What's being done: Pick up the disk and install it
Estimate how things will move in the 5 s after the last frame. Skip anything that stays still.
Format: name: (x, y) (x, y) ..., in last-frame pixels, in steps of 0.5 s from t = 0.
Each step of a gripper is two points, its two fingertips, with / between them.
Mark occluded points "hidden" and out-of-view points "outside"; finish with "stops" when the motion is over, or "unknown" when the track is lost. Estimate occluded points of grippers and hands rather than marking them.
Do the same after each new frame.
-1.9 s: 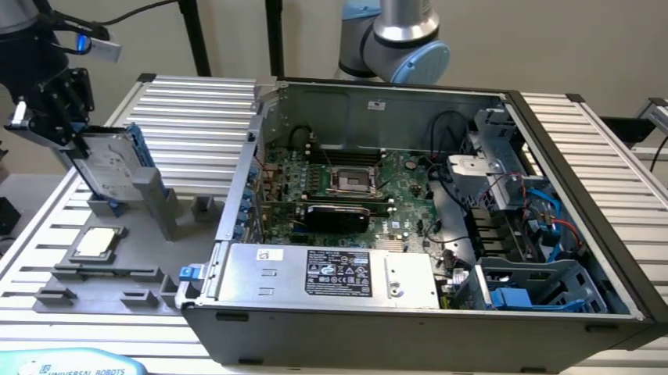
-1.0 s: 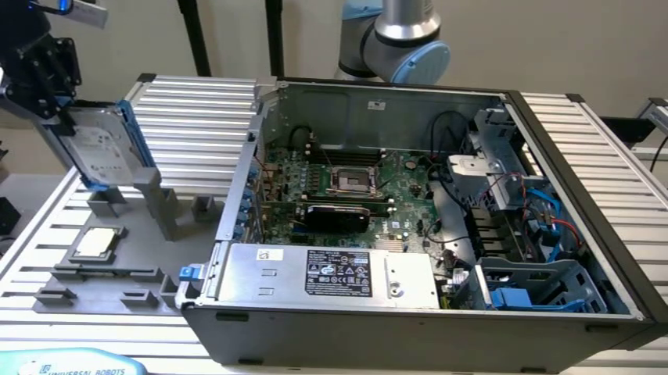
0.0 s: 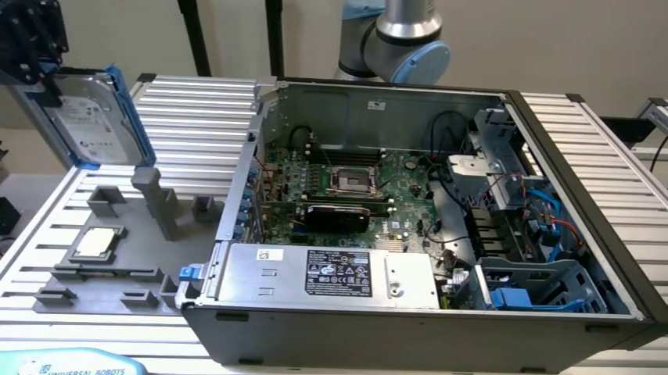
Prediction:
hard disk in blue caddy: (89, 118) (95, 103) (102, 88) (113, 72) (124, 56) (141, 44) (160, 41) (180, 43) (200, 46) (219, 49) (240, 53)
black two-finger gripper: (49, 105)/(54, 97) (53, 89)/(58, 81) (60, 72)/(65, 64) (71, 53)/(76, 46) (83, 36)/(88, 28) (99, 21)/(103, 14) (118, 18)/(122, 11) (139, 19)/(143, 13) (161, 22)/(164, 16) (182, 25)/(185, 19) (203, 30)/(206, 23)

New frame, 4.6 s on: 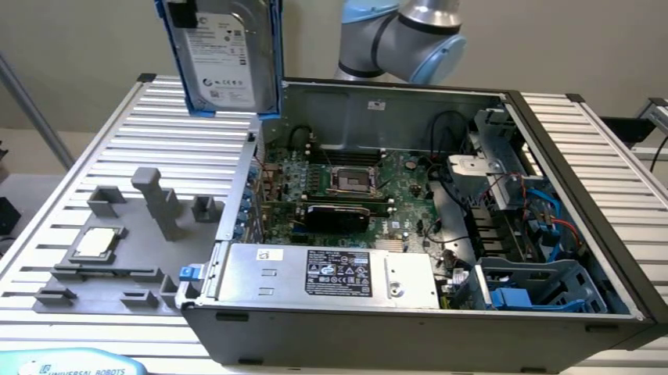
hard disk in blue caddy: (223, 50) (244, 54) (265, 58) (287, 63) (311, 68) (335, 72) (359, 77) (384, 82) (408, 87) (435, 94) (461, 101)
black two-finger gripper: (186, 26)/(189, 20) (208, 31)/(210, 24) (229, 36)/(232, 28) (251, 40)/(253, 33) (274, 45)/(276, 37) (299, 51)/(300, 43) (324, 57)/(324, 49) (350, 63)/(350, 56) (377, 69)/(376, 61) (404, 76)/(402, 69) (433, 83)/(430, 76)

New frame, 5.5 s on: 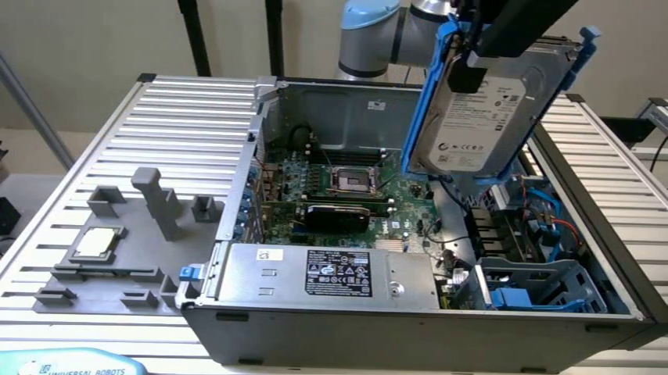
hard disk in blue caddy: (490, 109) (515, 119) (534, 132) (551, 145) (569, 160) (588, 174) (604, 187) (612, 196) stops
black two-finger gripper: (462, 92)/(458, 84) (487, 102)/(483, 94) (507, 115)/(503, 108) (526, 130)/(521, 122) (549, 148)/(543, 139) (574, 164)/(567, 154) (596, 177)/(589, 168) (607, 187)/(600, 177) stops

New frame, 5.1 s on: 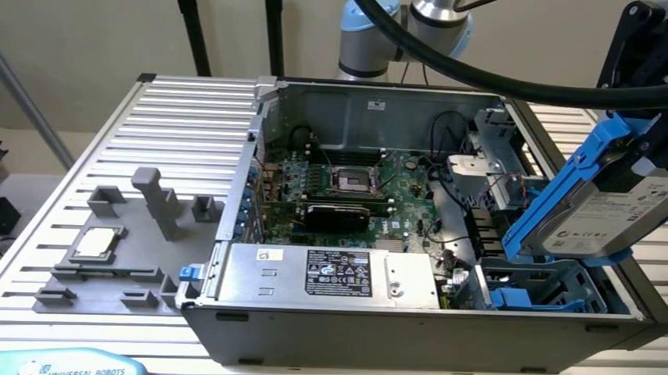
hard disk in blue caddy: (613, 199) (611, 201) (609, 204) (606, 206) (599, 214) (594, 219) (589, 224) (587, 225) (585, 227) stops
black two-finger gripper: (608, 191)/(601, 181) (606, 193)/(599, 184) (604, 196)/(596, 187) (601, 199)/(594, 190) (594, 207)/(586, 198) (588, 214)/(580, 204) (582, 219)/(575, 209) (580, 220)/(573, 211) (578, 221)/(571, 212) stops

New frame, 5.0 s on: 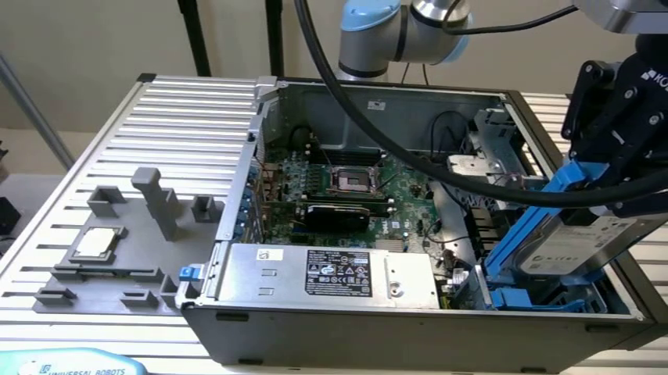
hard disk in blue caddy: (581, 229) (579, 232) (576, 235) (574, 238) (572, 241) (570, 243) (567, 246) (563, 250) (560, 255) (556, 259) (553, 263)
black two-finger gripper: (574, 224)/(568, 215) (571, 228)/(565, 218) (568, 231)/(562, 222) (565, 234)/(559, 224) (563, 236)/(556, 227) (559, 239)/(553, 229) (555, 242)/(549, 232) (550, 246)/(544, 237) (545, 251)/(539, 241) (540, 255)/(535, 246) (535, 260)/(530, 250)

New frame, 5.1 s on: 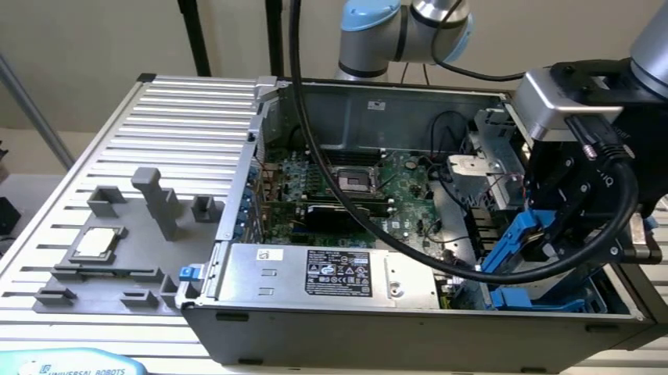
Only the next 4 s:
hard disk in blue caddy: (552, 264) (549, 266) (546, 269) (542, 275) (538, 282) (533, 289) (529, 295) stops
black two-finger gripper: (534, 260)/(529, 251) (531, 264)/(526, 254) (528, 267)/(523, 258) (528, 269)/(521, 255) (528, 271)/(520, 251) (529, 273)/(519, 246) (532, 274)/(521, 241) (547, 269)/(534, 235) (561, 264)/(547, 229)

